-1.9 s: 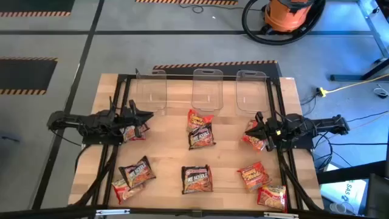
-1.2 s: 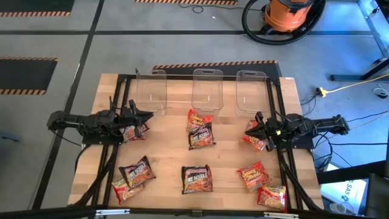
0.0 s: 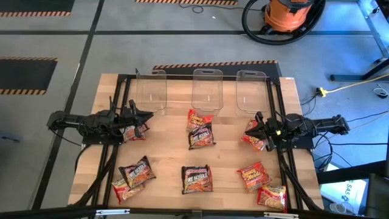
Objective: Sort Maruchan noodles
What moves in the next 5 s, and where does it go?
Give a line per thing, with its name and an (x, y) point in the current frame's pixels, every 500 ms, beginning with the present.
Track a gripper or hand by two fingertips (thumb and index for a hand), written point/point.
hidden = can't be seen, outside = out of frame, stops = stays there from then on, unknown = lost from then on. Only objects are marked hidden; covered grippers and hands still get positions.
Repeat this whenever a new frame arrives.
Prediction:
robot's left gripper: (153, 113)/(154, 115) (153, 112)/(153, 114) (147, 106)/(147, 107) (153, 107)/(153, 109) (175, 112)/(175, 113) (191, 111)/(192, 114) (199, 115)/(200, 122) (200, 127)/(201, 133) (197, 126)/(199, 131) (200, 125)/(202, 130) (202, 132)/(203, 137)
robot's right gripper: (246, 134)/(246, 133) (246, 133)/(245, 132) (247, 123)/(247, 123) (246, 114)/(246, 114) (241, 115)/(241, 115) (237, 121)/(238, 116) (234, 120)/(235, 111) stops

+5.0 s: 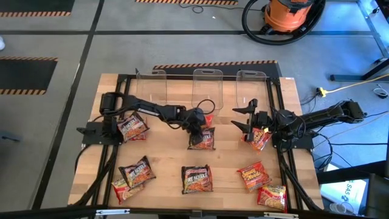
black Fire Noodle packet: (201, 139) (200, 144) (200, 144) (201, 130) (202, 116) stops
robot's left gripper: (202, 132)/(203, 137) (202, 140)/(202, 143) (203, 139)/(203, 139) (201, 121)/(201, 121) (201, 113)/(201, 113) (206, 116)/(206, 116) (206, 118)/(207, 118) (202, 114)/(203, 118) (204, 110)/(205, 121) (205, 113)/(206, 124) (204, 115)/(204, 121)
robot's right gripper: (231, 121)/(232, 110) (231, 121)/(232, 111) (231, 121)/(232, 111) (228, 121)/(230, 111) (211, 125)/(214, 113) (205, 125)/(207, 115) (206, 121)/(207, 117) stops

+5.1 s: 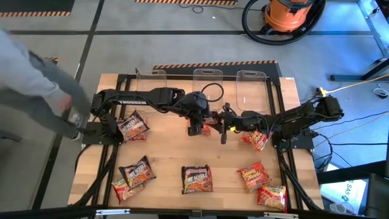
black Fire Noodle packet: (205, 117) (206, 107) (204, 79) (202, 69) (205, 72) (205, 78) stops
human hand: outside outside outside (172, 216)/(169, 211) (182, 206)/(178, 198) (187, 199)/(183, 191) (187, 197)/(183, 189) (189, 196)/(183, 188) (190, 195)/(184, 188) outside outside
robot's left gripper: (204, 116)/(204, 120) (202, 106)/(202, 107) (203, 76)/(204, 77) (197, 68)/(197, 69) (203, 74)/(203, 75) (204, 80)/(204, 81) (203, 80)/(204, 82) (204, 77)/(205, 80) (205, 73)/(206, 76) (206, 71)/(207, 75) (183, 87)/(184, 91)
robot's right gripper: (206, 123)/(207, 119) (218, 118)/(220, 109) (224, 112)/(227, 102) (224, 111)/(227, 101) (223, 114)/(226, 104) (222, 115)/(224, 106) stops

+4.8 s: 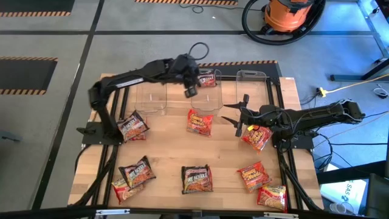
black Fire Noodle packet: (132, 126) (132, 126) (132, 126) (132, 126) (132, 126) (133, 126) (133, 125) (134, 124) (138, 121) (156, 115) (179, 114)
robot's left gripper: (193, 77)/(194, 81) (163, 102)/(165, 106) (146, 107)/(148, 110) (128, 114)/(133, 118) (122, 116)/(127, 120) (127, 120)/(131, 124) (130, 121)/(132, 123) (128, 123)/(128, 123) (134, 120)/(134, 120) (155, 113)/(155, 113) (177, 109)/(177, 109)
robot's right gripper: (222, 116)/(224, 107) (222, 117)/(224, 108) (222, 117)/(224, 107) (221, 119)/(223, 110) (221, 120)/(222, 111) (221, 120)/(222, 111) (221, 120)/(222, 111) (221, 120)/(222, 111) (219, 122)/(220, 113) (214, 115)/(217, 105) (213, 117)/(216, 106)

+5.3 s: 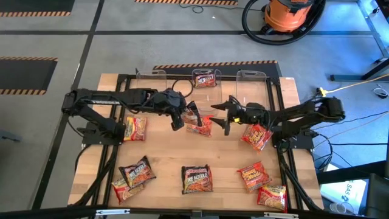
black Fire Noodle packet: (188, 114) (194, 114) (196, 115) (196, 113) (198, 110) (200, 107) (201, 105) (202, 110) (202, 113) stops
robot's left gripper: (186, 110)/(186, 110) (192, 108)/(192, 108) (193, 106)/(193, 106) (193, 105)/(193, 105) (196, 106)/(196, 106) (196, 107)/(196, 107) (190, 100)/(191, 106) (200, 97)/(201, 108) (202, 107)/(200, 117) (200, 111)/(198, 120) (198, 112)/(198, 116)
robot's right gripper: (209, 117)/(211, 107) (201, 116)/(203, 108) (198, 121)/(199, 112) (197, 120)/(198, 112) (196, 112)/(199, 104) (197, 110)/(198, 106) (203, 114)/(203, 111) (204, 119)/(204, 117) stops

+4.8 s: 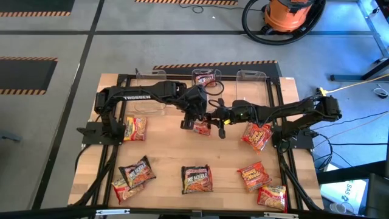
black Fire Noodle packet: (201, 114) (198, 111) (199, 101) (206, 87) stops
robot's left gripper: (199, 112)/(198, 118) (196, 103)/(196, 106) (198, 93)/(198, 93) (205, 79)/(205, 80) (205, 80)/(205, 80) (206, 81)/(207, 83) (206, 80)/(207, 84) (190, 92)/(191, 97) (169, 115)/(170, 120) (172, 148)/(172, 152) (175, 172)/(174, 177)
robot's right gripper: (203, 120)/(203, 118) (214, 115)/(215, 107) (222, 113)/(224, 105) (223, 116)/(225, 109) (224, 118)/(226, 111) (224, 118)/(225, 111) (223, 118)/(225, 111) (223, 119)/(225, 111) (223, 124)/(224, 117) (219, 145)/(218, 139) (215, 174)/(214, 169)

